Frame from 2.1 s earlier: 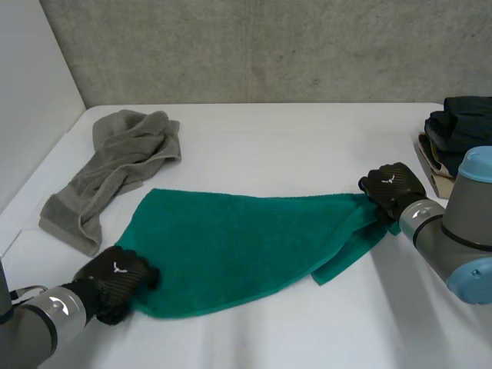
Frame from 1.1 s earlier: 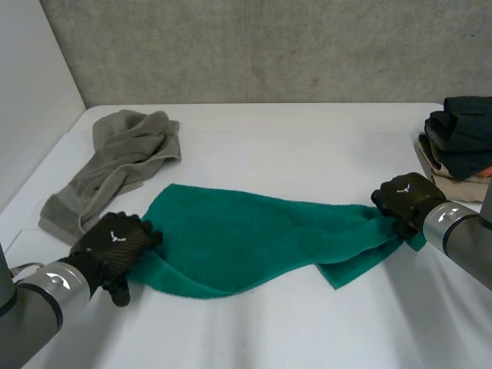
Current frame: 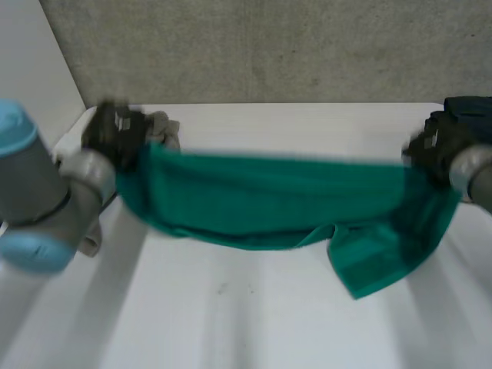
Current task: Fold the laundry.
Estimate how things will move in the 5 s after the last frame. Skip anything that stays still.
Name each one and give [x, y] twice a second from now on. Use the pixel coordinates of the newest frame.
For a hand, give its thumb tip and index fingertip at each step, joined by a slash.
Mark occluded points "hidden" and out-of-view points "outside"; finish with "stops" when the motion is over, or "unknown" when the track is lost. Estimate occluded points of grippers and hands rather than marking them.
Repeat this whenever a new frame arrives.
green towel: [288, 209] [266, 65] [286, 187] [293, 191] [295, 186] [292, 190] [284, 200] [268, 184] [271, 195] [291, 222] [285, 125]
left robot hand: [138, 160]/[148, 131] [125, 59]/[131, 34] [154, 189]/[165, 153] [154, 193]/[167, 151] [150, 189]/[161, 146] [145, 184]/[157, 144] [141, 177]/[152, 142] [141, 140]/[149, 106] [132, 175]/[142, 141] [115, 253]/[133, 219] [124, 69]/[129, 36]
right robot hand: [421, 178]/[406, 156] [428, 95]/[413, 59] [399, 223]/[379, 192] [422, 257]/[393, 214] [424, 237]/[400, 201] [410, 247]/[384, 202] [384, 277]/[354, 213] [373, 238]/[365, 191] [424, 239]/[410, 210] [471, 233]/[451, 207] [446, 80]/[431, 45]

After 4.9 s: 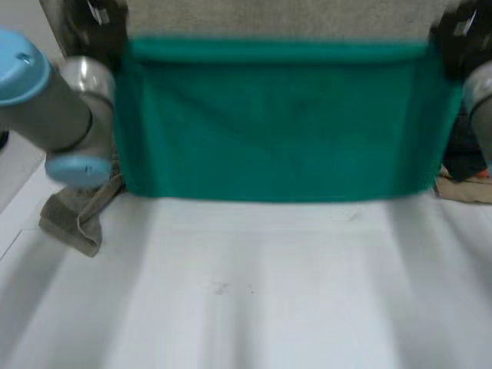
green towel: [284, 119] [290, 150] [295, 181] [300, 211] [301, 221] [315, 223] [299, 227] [282, 231] [267, 235] [257, 239] [247, 244]
left robot hand: [121, 62]/[126, 27] [135, 100]/[140, 71] [149, 139]/[154, 115] [163, 178]/[168, 158] [164, 195]/[180, 146] [162, 215]/[180, 154] [165, 213]/[184, 148] [167, 210]/[189, 143] [173, 215]/[195, 145] [190, 247]/[206, 179] [207, 280]/[218, 212]
right robot hand: [447, 73]/[433, 37] [438, 110]/[423, 79] [428, 147]/[413, 121] [419, 184]/[404, 164] [430, 233]/[399, 178] [477, 242]/[457, 208] [413, 233]/[392, 200] [350, 223]/[326, 193] [299, 219]/[273, 189] [294, 241]/[268, 199] [289, 262]/[263, 209]

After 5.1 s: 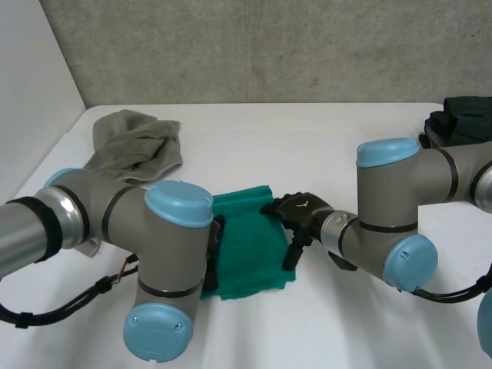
green towel: [244, 244] [243, 237] [242, 230] [246, 221] [294, 188] [315, 186] [320, 187] [340, 176] [371, 161] [403, 145] [414, 166]
left robot hand: [211, 286]/[221, 219] [219, 250]/[238, 177] [227, 213]/[256, 135] [229, 204]/[260, 124] [220, 198]/[250, 115] [218, 204]/[248, 123] [217, 209]/[247, 129] [215, 210]/[244, 131] [213, 211]/[242, 132] [210, 212]/[239, 132] [210, 218]/[238, 139]
right robot hand: [288, 266]/[262, 211] [273, 264]/[249, 216] [257, 262]/[236, 222] [266, 244]/[246, 207] [306, 188]/[287, 153] [334, 209]/[309, 161] [345, 218]/[323, 169] [364, 192]/[347, 150] [395, 159]/[381, 121] [426, 126]/[414, 92] [427, 155]/[413, 124]

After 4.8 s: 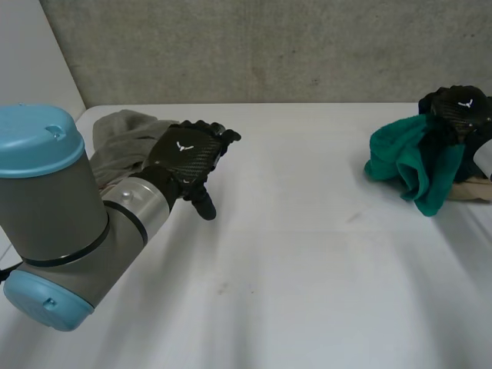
green towel: [417, 159] [408, 177] [378, 154] [306, 112] [311, 228] [319, 236] [328, 210] [398, 128] [480, 99] [474, 122] [473, 123]
left robot hand: [210, 216]/[238, 137] [210, 220]/[237, 142] [202, 211]/[227, 131] [186, 184]/[206, 97] [210, 210]/[234, 128] [232, 230]/[259, 152] [231, 233]/[258, 154] [230, 228]/[258, 148] [230, 228]/[256, 149] [229, 223]/[256, 141] [154, 157]/[163, 71]
right robot hand: [434, 140]/[422, 108] [415, 177]/[400, 148] [394, 165]/[378, 137] [363, 111]/[341, 67] [347, 236]/[307, 176] [347, 273]/[309, 216] [345, 239]/[319, 194] [355, 177]/[337, 140] outside outside [388, 129]/[365, 46]

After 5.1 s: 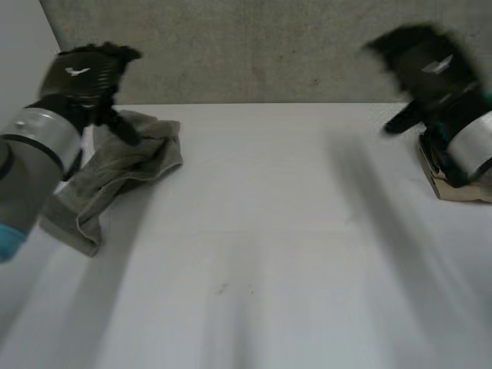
gray towel: [111, 174] [113, 172] [121, 169] [121, 169] [129, 168] [171, 171] [221, 217] [251, 244] [253, 235] [258, 154] [263, 76]
left robot hand: [135, 141]/[139, 55] [105, 177]/[112, 142] [121, 137]/[131, 101] [118, 159]/[133, 104] [133, 162]/[142, 130] [198, 160]/[215, 118] [183, 209]/[207, 150] [185, 244]/[210, 187] [182, 233]/[200, 191] [154, 201]/[165, 158] outside
right robot hand: [388, 129]/[365, 46] [338, 248]/[307, 178] [341, 248]/[311, 178] [349, 243]/[321, 172] [355, 237]/[328, 167] [359, 234]/[332, 164] [347, 237]/[309, 171] [321, 229]/[285, 180] [325, 223]/[306, 197] [381, 145]/[368, 128] [382, 51]/[372, 36]

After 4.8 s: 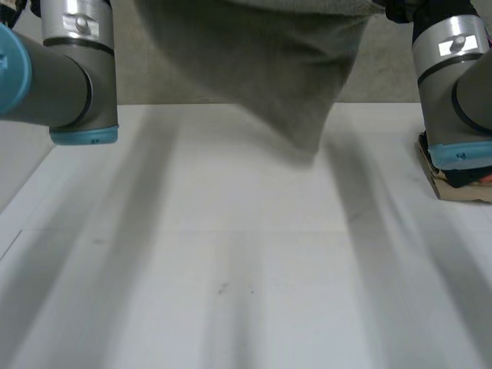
gray towel: [265, 50] [260, 114] [256, 178] [255, 204] [257, 206] [256, 206] [254, 206] [259, 212] [269, 221] [271, 106] [262, 108]
left robot hand: outside outside [172, 197]/[196, 147] [166, 189]/[187, 144] [156, 176]/[173, 139] [143, 179]/[160, 142] [130, 186]/[147, 147] [122, 181]/[138, 143] [118, 170]/[131, 134] [100, 67]/[107, 52] [115, 108]/[121, 86]
right robot hand: [388, 12]/[381, 0] [372, 109]/[360, 89] [356, 207]/[340, 178] [361, 254]/[337, 212] [381, 269]/[346, 208] [382, 245]/[350, 196] [378, 213]/[353, 182] [395, 194]/[369, 169] [426, 183]/[394, 155] outside [381, 190]/[361, 162]

